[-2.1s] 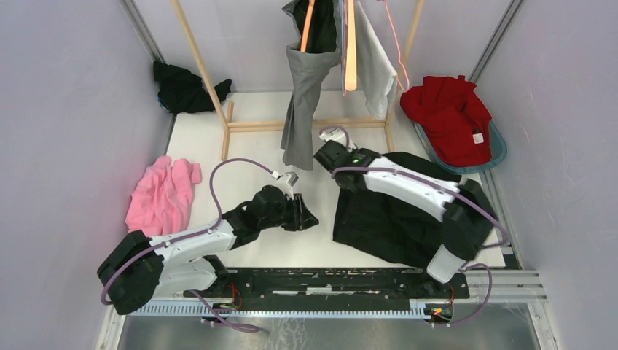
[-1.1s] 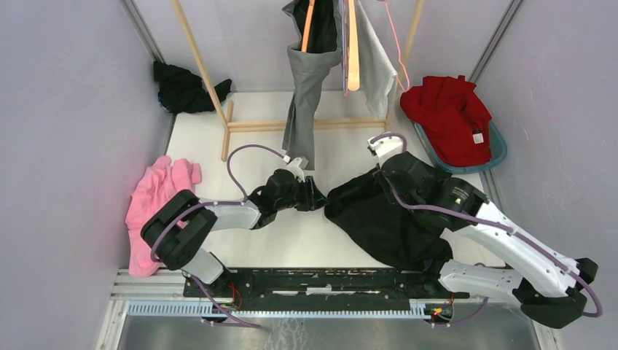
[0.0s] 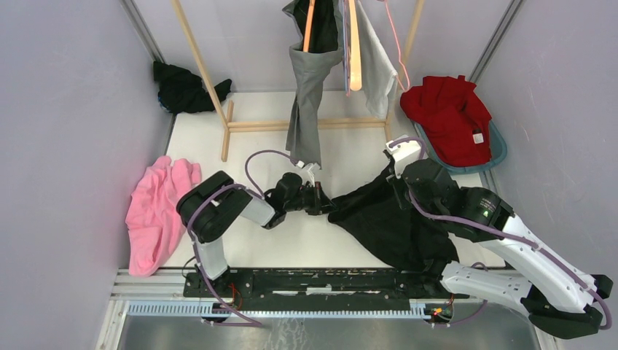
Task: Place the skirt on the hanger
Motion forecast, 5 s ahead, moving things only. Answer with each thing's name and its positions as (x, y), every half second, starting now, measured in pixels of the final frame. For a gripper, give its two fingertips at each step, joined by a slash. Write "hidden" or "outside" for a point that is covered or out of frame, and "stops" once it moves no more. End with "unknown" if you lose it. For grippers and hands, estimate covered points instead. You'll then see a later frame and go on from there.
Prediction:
black skirt: (399, 215) (365, 190) (312, 153) (312, 198) (309, 200) (307, 202) (307, 202) (307, 201) (307, 196) (306, 191) (304, 188)
peach plastic hanger: (354, 37) (353, 37) (351, 37) (343, 34) (332, 31) stops
grey pleated skirt on orange hanger: (312, 73) (311, 73) (298, 70) (304, 64) (295, 64) stops
robot's left gripper: (338, 207)/(338, 207) (317, 145)/(317, 145) (275, 106)/(275, 106) (296, 201)/(296, 201) (296, 214)/(296, 214) (303, 227)/(303, 227) (301, 228)/(301, 228) (296, 229)/(296, 229) (289, 219)/(289, 219) (269, 195)/(269, 195) (277, 196)/(278, 196)
robot's right gripper: (394, 183)/(394, 183) (378, 171)/(378, 171) (355, 141)/(355, 141) (363, 218)/(363, 218) (362, 229)/(368, 227) (353, 233)/(362, 227) (349, 221)/(362, 212) (355, 213)/(355, 213) (365, 182)/(365, 182) (347, 158)/(347, 158) (344, 156)/(344, 156)

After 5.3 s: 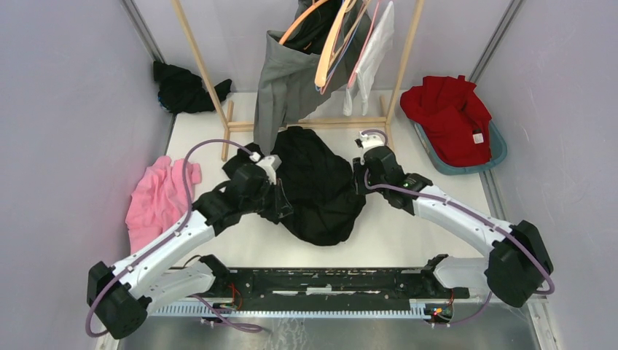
peach plastic hanger: (337, 32) (337, 32) (337, 32) (337, 32) (337, 32) (341, 32) (346, 33) (346, 33) (346, 32) (348, 28) (349, 23)
robot's left gripper: (291, 209)/(292, 209) (289, 189)/(300, 191) (309, 83)/(336, 87) (282, 64)/(305, 65) (298, 63)/(319, 64) (311, 64)/(330, 65) (318, 69)/(337, 71) (313, 51)/(333, 53) (334, 54)/(353, 57) (343, 46)/(350, 47) (344, 47)/(350, 49)
robot's right gripper: (352, 181)/(358, 180) (367, 189)/(381, 185) (369, 190)/(383, 186) (368, 190)/(382, 186) (367, 191)/(381, 187) (364, 191)/(378, 187) (364, 192)/(378, 188) (365, 193)/(379, 188) (367, 196)/(381, 192) stops

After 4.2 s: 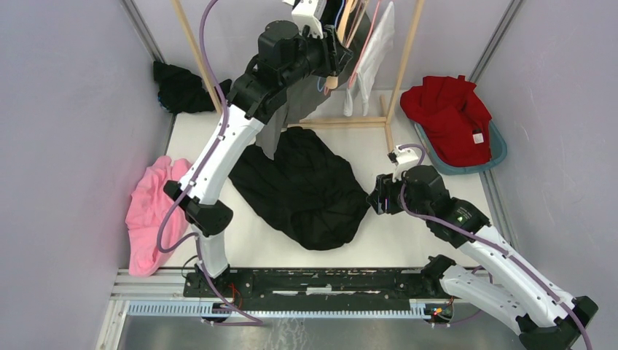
peach plastic hanger: (347, 31) (348, 26) (350, 22) (354, 19) (357, 16) (354, 14) (349, 12) (348, 12) (353, 66) (359, 122) (363, 142)
white cloth on pink wire hanger: (371, 59) (371, 59) (372, 60) (373, 61) (375, 62) (374, 62) (374, 61) (376, 61) (379, 57) (375, 59) (359, 73)
robot's left gripper: (339, 50)/(352, 53) (345, 46)/(352, 47) (338, 43)/(344, 45) (339, 39)/(345, 42) (342, 40)/(348, 42) (335, 22)/(341, 24) (332, 30)/(337, 32) (334, 27)/(339, 29) (316, 28)/(319, 29) (291, 80)/(291, 80) (277, 104)/(286, 108)

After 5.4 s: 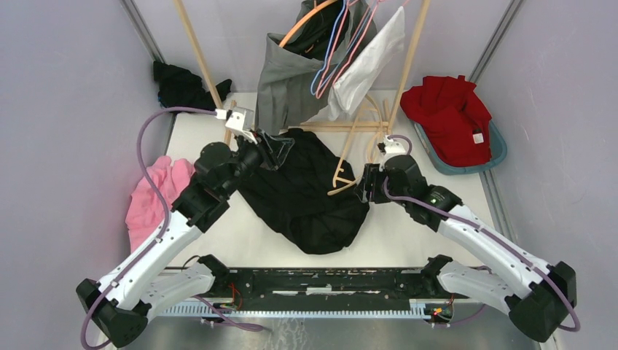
peach plastic hanger: (363, 145) (363, 145) (364, 145) (367, 140) (370, 151) (378, 183) (380, 220) (385, 242) (388, 260) (388, 270) (382, 269)
white cloth on pink wire hanger: (367, 66) (366, 65) (367, 64) (367, 65) (363, 67) (356, 72) (364, 61) (369, 60) (370, 58) (368, 60) (361, 65)
robot's left gripper: (285, 136)/(293, 138) (294, 162)/(301, 164) (293, 175)/(301, 176) (293, 177)/(300, 178) (290, 192)/(299, 194) (292, 221)/(305, 227) (293, 219)/(308, 227) (291, 218)/(306, 227) (289, 217)/(303, 226) (296, 209)/(296, 209) (303, 195)/(303, 195)
robot's right gripper: (356, 189)/(370, 188) (367, 179)/(380, 183) (362, 159)/(370, 166) (360, 154)/(361, 155) (370, 137)/(371, 138) (380, 182)/(382, 183) (384, 224)/(386, 224) (388, 245)/(389, 246) (391, 263)/(393, 263) (392, 273)/(393, 273) (386, 270)/(387, 271)

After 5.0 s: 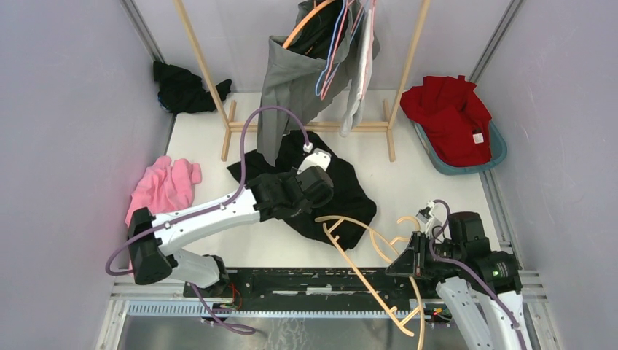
black skirt: (307, 188) (311, 189) (315, 192) (315, 191) (313, 190) (311, 193) (309, 194) (309, 195) (309, 195) (313, 197) (317, 197)
peach plastic hanger: (382, 270) (375, 253) (367, 239) (365, 225) (361, 214) (358, 209) (355, 204) (355, 202) (355, 200) (356, 196) (359, 194)
robot's left gripper: (303, 195)/(303, 195) (304, 195)/(304, 195) (308, 202)/(308, 202) (317, 211)/(317, 211) (320, 226)/(320, 226) (328, 240)/(328, 240) (333, 249)/(333, 249) (335, 251)/(335, 251) (339, 254)/(339, 254) (342, 256)/(342, 256) (362, 252)/(362, 252)
robot's right gripper: (386, 271)/(387, 271) (379, 256)/(380, 257) (372, 240)/(373, 242) (367, 230)/(368, 231) (362, 219)/(363, 220) (356, 210)/(356, 212) (352, 202)/(353, 204) (354, 198)/(355, 200) (352, 195)/(353, 196) (355, 189)/(356, 191) (353, 190)/(355, 191)

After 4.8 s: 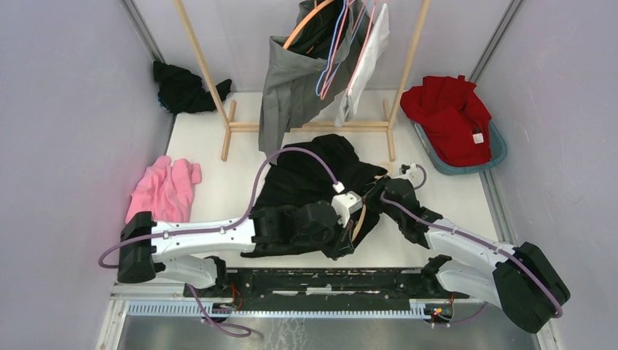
black skirt: (315, 197) (320, 198) (324, 198) (325, 200) (326, 201) (325, 210) (323, 221) (314, 231) (311, 234) (307, 234) (302, 233)
peach plastic hanger: (357, 194) (362, 192) (366, 190) (368, 188) (370, 187) (361, 185) (350, 183) (342, 194) (338, 199) (335, 197) (329, 195)
robot's left gripper: (354, 252)/(354, 252) (372, 249)/(372, 249) (370, 255)/(370, 255) (365, 257)/(365, 257) (389, 251)/(389, 251) (398, 233)/(398, 233) (392, 217)/(398, 223) (357, 169)/(374, 183) (314, 190)/(337, 196) (298, 191)/(323, 197) (283, 179)/(310, 184)
robot's right gripper: (354, 189)/(355, 191) (352, 190)/(353, 191) (364, 186)/(366, 187) (365, 184)/(366, 185) (360, 180)/(361, 181) (351, 175)/(352, 177) (343, 187)/(345, 187) (340, 198)/(341, 197) (337, 201)/(338, 200) (332, 199)/(333, 199) (328, 199)/(330, 198)

